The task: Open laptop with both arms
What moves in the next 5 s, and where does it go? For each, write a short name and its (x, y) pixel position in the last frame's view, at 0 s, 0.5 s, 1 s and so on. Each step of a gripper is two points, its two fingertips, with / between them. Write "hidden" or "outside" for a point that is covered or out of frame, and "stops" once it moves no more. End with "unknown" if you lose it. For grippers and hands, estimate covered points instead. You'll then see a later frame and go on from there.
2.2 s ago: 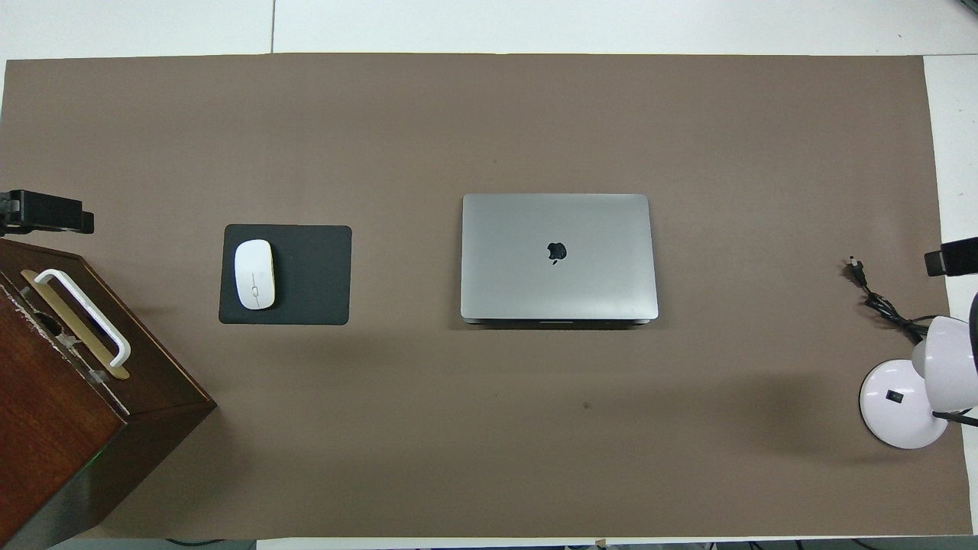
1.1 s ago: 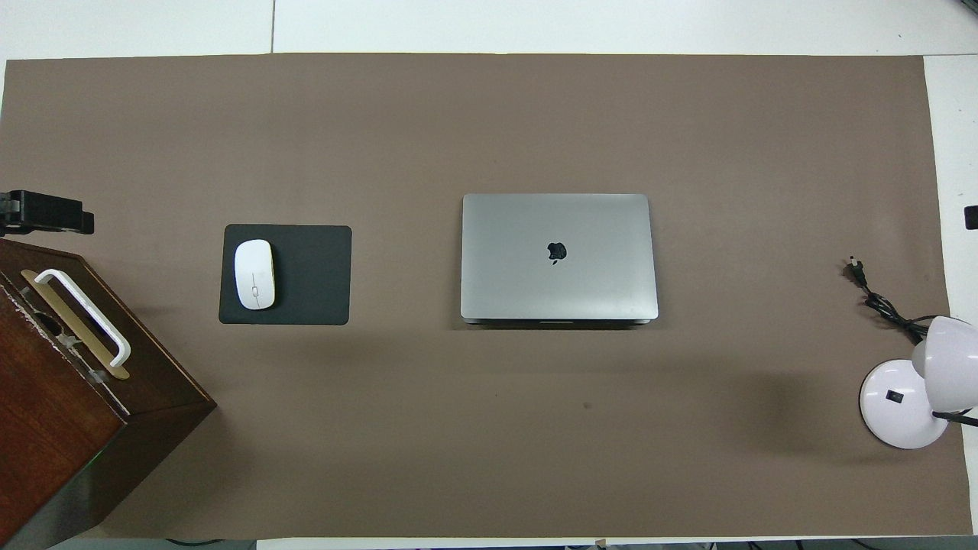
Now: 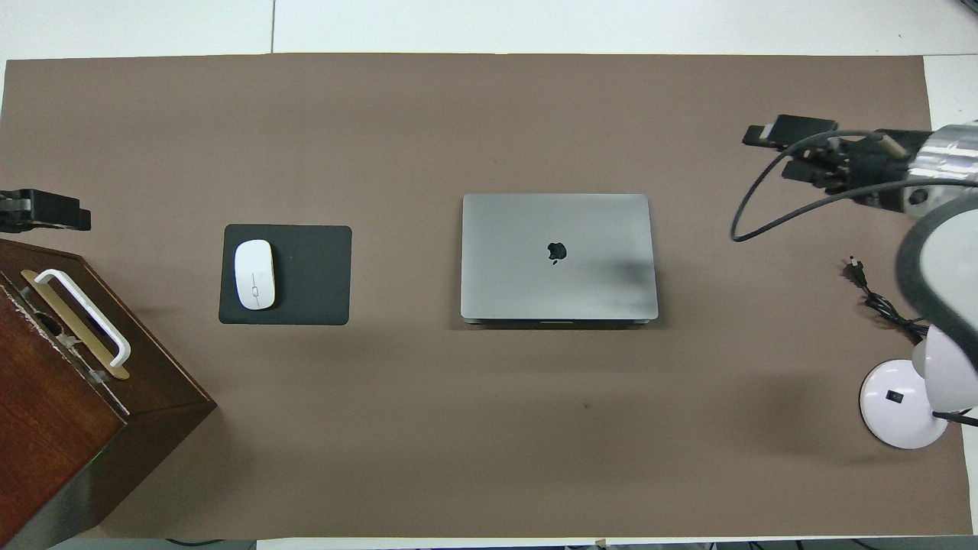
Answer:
robot's left gripper: (80, 219)/(10, 222) (50, 223)/(49, 223) (54, 223)/(54, 223) (111, 211)/(110, 211) (222, 243)/(221, 243) (298, 273)/(297, 273) (352, 296)/(351, 295) (406, 313)/(405, 313) (440, 335)/(440, 335) (451, 326)/(451, 326) (461, 310)/(460, 310)
robot's right gripper: (788, 165)/(751, 135) (669, 277)/(637, 244) (670, 339)/(652, 296) (669, 349)/(654, 304) (661, 351)/(643, 308) (639, 348)/(617, 307) (634, 340)/(613, 299) (634, 338)/(612, 297) (635, 337)/(612, 296) (633, 334)/(611, 294) (630, 327)/(608, 286)

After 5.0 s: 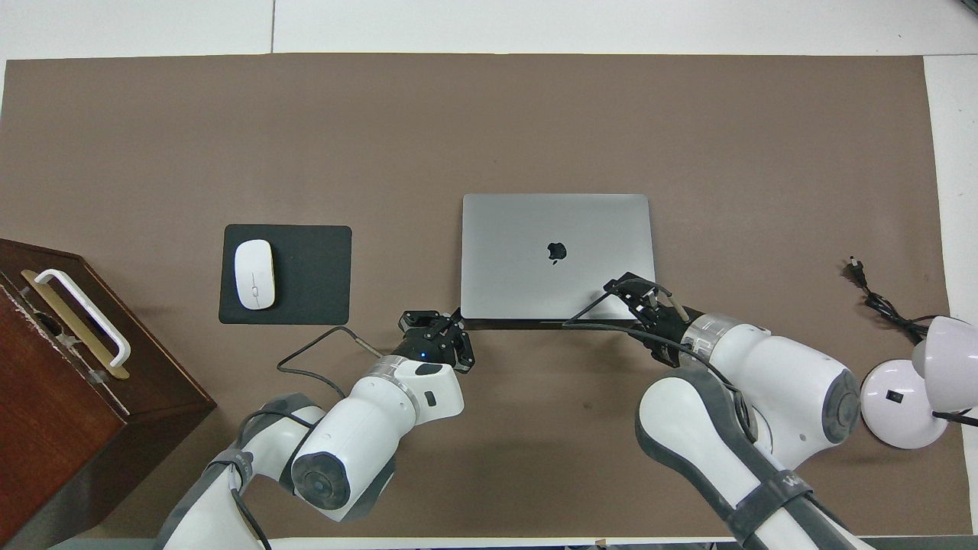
silver laptop: (559, 258) (559, 258) (559, 258) (560, 258) (561, 256) (561, 251) (562, 237) stops
robot's left gripper: (461, 310)/(460, 310) (466, 304)/(466, 304) (467, 303)/(467, 303) (467, 303)/(467, 303) (467, 303)/(467, 303) (467, 303)/(467, 303) (467, 303)/(467, 303) (467, 303)/(467, 303) (467, 303)/(467, 303) (463, 294)/(462, 294) (437, 284)/(436, 284)
robot's right gripper: (630, 327)/(608, 286) (629, 323)/(606, 282) (625, 318)/(603, 277) (613, 303)/(592, 261) (588, 256)/(566, 212) (596, 196)/(569, 156) (614, 158)/(587, 117) (606, 150)/(579, 108) (579, 72)/(538, 31) outside outside/(948, 68)

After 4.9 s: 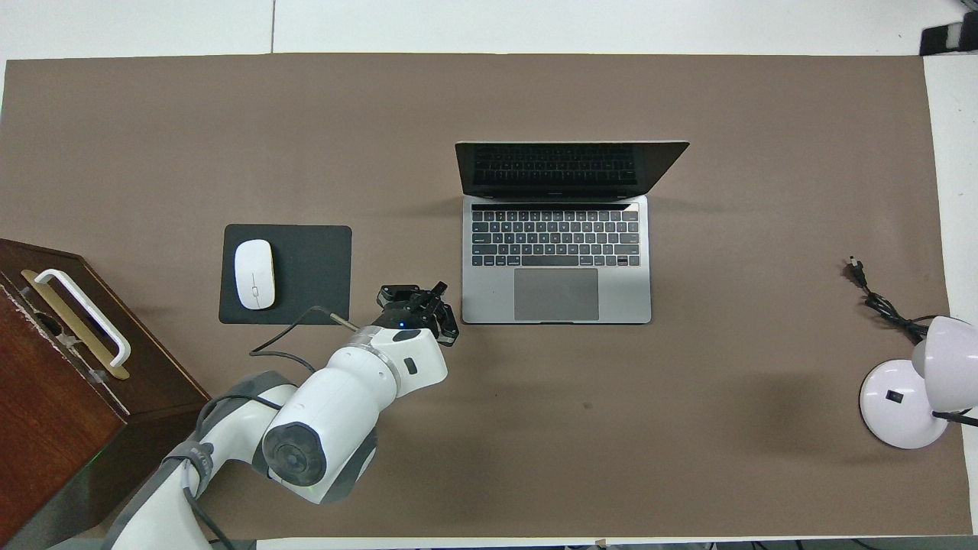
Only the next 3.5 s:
robot's left gripper: (442, 285)/(442, 285) (397, 289)/(397, 288) (317, 279)/(287, 268) (223, 267)/(148, 252) (141, 258)/(62, 253) (51, 239)/outside (46, 231)/outside (51, 230)/outside
robot's right gripper: outside/(929, 40) outside/(912, 186) (945, 214)/(865, 214) (951, 265)/(869, 266) (965, 301)/(880, 303) (974, 282)/(886, 284) outside/(912, 264) outside/(921, 247)

